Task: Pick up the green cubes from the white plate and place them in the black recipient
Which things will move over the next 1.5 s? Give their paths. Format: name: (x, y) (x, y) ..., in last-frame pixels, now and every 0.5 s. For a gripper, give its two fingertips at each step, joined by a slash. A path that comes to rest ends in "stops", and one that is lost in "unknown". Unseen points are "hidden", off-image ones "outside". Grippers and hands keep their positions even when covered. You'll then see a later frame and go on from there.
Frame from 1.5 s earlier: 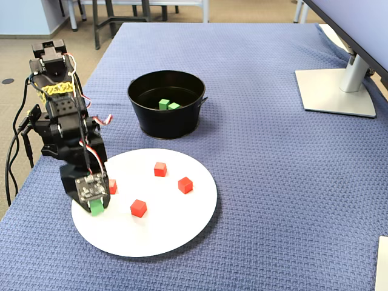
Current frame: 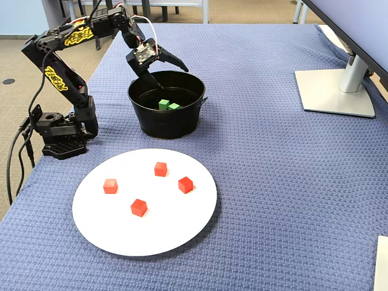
gripper: (168, 91)/(185, 79) (145, 106)/(153, 101) (133, 143)/(138, 141) (133, 143)/(135, 142)

